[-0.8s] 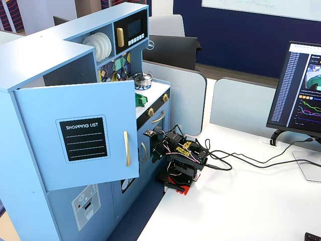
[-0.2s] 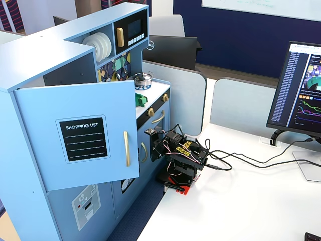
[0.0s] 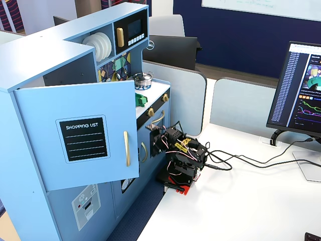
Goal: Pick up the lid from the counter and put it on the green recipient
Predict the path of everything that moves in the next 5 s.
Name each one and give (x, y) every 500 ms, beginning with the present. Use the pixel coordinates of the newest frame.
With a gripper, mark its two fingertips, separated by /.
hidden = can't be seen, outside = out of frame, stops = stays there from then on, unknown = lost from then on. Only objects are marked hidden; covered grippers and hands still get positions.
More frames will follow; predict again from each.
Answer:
green lid: (135, 99) (135, 99) (135, 99) (135, 99) (135, 99) (133, 95) (130, 87) (118, 80) hidden hidden hidden
black robot gripper: (151, 157)/(152, 156) (146, 117)/(148, 115) (140, 109)/(142, 107) (137, 106)/(140, 104) (133, 104)/(137, 100) (130, 97)/(134, 94) (128, 89)/(131, 86) (121, 83)/(124, 81) (114, 91)/(117, 88) (111, 97)/(114, 94) (110, 99)/(113, 96)

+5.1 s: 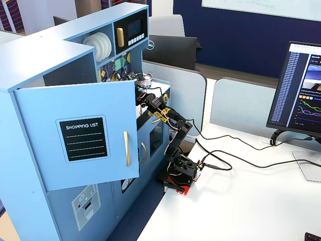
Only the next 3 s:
black robot gripper: (110, 99)/(113, 96) (108, 100)/(114, 94) (110, 98)/(117, 92) (120, 98)/(126, 91) (131, 106)/(137, 99) (142, 151)/(145, 147) (152, 164)/(153, 162)

